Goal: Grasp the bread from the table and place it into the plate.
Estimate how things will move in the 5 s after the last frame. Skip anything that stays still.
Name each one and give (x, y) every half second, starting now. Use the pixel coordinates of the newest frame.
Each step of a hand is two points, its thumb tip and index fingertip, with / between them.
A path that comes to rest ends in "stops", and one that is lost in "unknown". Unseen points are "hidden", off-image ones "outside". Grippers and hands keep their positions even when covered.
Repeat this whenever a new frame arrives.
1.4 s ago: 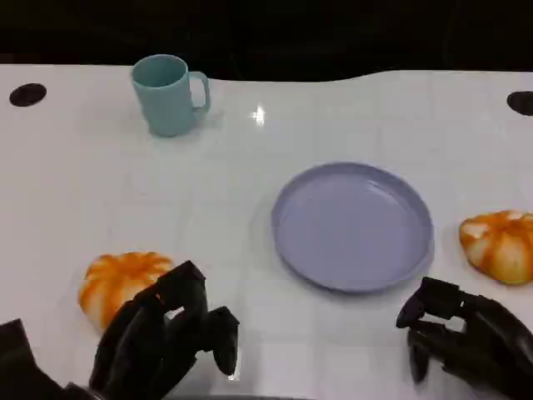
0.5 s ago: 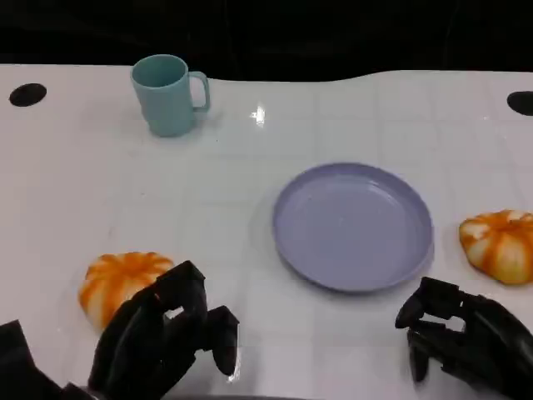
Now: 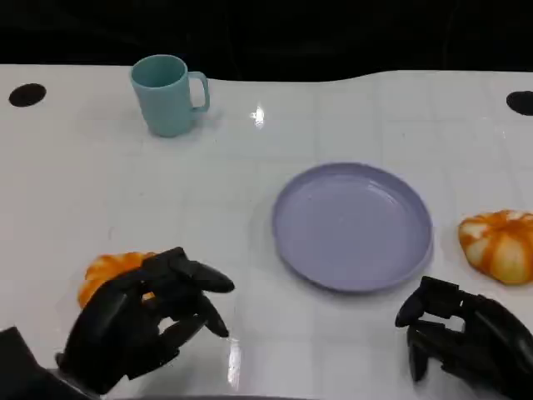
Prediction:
orange striped bread: (127, 292) (127, 292) (127, 292) (127, 292) (127, 292) (129, 291) (135, 284) (130, 275) (142, 262) (170, 244) (216, 218)
left robot hand: (203, 317)/(233, 288) (186, 326)/(220, 268) (169, 334)/(208, 248) (158, 337)/(195, 247) (150, 336)/(182, 259) (141, 334)/(172, 269) (127, 326)/(167, 268) (135, 308)/(163, 266) (150, 295)/(173, 254) (175, 279)/(198, 236) (217, 255)/(242, 210)

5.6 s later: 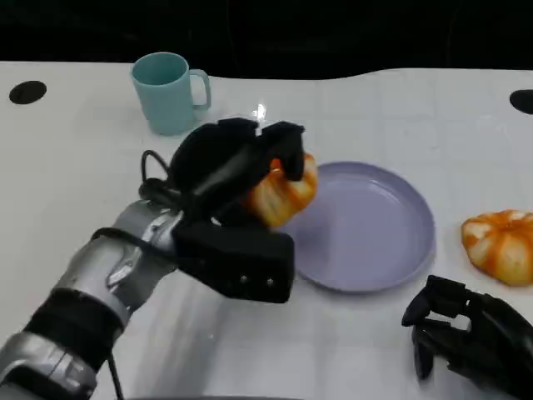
orange striped bread: (272, 188) (303, 189) (326, 192) (340, 202) (343, 224) stops
left robot hand: (268, 226)/(295, 180) (300, 226)/(330, 181) (323, 229)/(355, 185) (343, 235)/(374, 185) (360, 244)/(388, 167) (356, 243)/(384, 154) (339, 245)/(368, 158) (319, 243)/(343, 179) (281, 248)/(311, 219) (250, 269)/(280, 266) (224, 302)/(249, 320)

